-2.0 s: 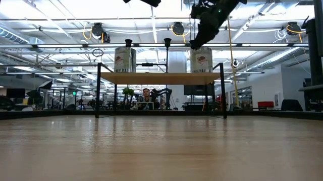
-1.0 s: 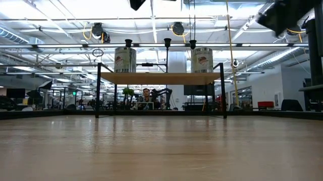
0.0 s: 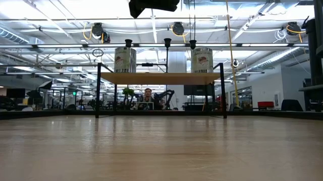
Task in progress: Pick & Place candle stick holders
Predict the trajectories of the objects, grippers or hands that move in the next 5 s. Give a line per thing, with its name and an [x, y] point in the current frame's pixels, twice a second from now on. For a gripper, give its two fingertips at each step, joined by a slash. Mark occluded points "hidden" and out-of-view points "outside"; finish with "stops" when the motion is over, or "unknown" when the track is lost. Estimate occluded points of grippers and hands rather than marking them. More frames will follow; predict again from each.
shiny metal can: hidden hidden hidden hidden [200, 103] [200, 103] [200, 103] [200, 103] [200, 103] [199, 103] [191, 85]
robot's left gripper: [175, 9]/[176, 3] [175, 8]/[176, 3] [176, 10]/[177, 5] [175, 18]/[177, 14] [176, 25]/[177, 22] [180, 36]/[181, 33] [199, 44]/[200, 41] [200, 44]/[202, 43] [206, 55]/[207, 53] [199, 83]/[199, 82] [195, 91]/[195, 91]
robot's right gripper: outside outside [214, 46]/[214, 46] [200, 82]/[200, 83] [197, 85]/[197, 86] [206, 57]/[204, 59] [243, 32]/[236, 38] [260, 19]/[247, 29] [261, 27]/[248, 37] [259, 25]/[247, 35] [258, 23]/[246, 33]

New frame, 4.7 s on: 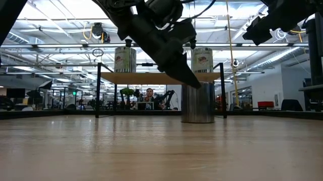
shiny metal can: [198, 103] [187, 76] [176, 50] [168, 45] [161, 55] [161, 59] [163, 61] stops
robot's left gripper: [197, 88]/[198, 88] [195, 85]/[195, 85] [188, 7]/[189, 7] [168, 40]/[168, 40] [165, 47]/[165, 47] [168, 49]/[168, 49] [169, 54]/[170, 53] [174, 45]/[175, 45] [139, 4]/[139, 3] [93, 6]/[93, 5] [78, 25]/[78, 24]
robot's right gripper: [259, 25]/[247, 34] [258, 23]/[246, 33] [257, 23]/[245, 33] [257, 24]/[246, 34] [257, 24]/[246, 34] [257, 24]/[246, 34] [257, 24]/[246, 34] [257, 24]/[246, 34] [263, 7]/[250, 17] [266, 14]/[263, 16] [267, 26]/[267, 26]

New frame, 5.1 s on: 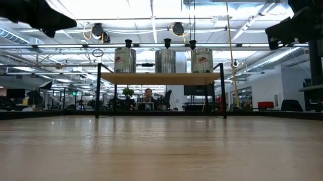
robot's left gripper: [78, 25]/[77, 24] [79, 39]/[78, 38] [76, 39]/[74, 38] [75, 45]/[73, 44] stops
robot's right gripper: [268, 28]/[268, 28] [267, 34]/[267, 35] [265, 39]/[265, 39] stops

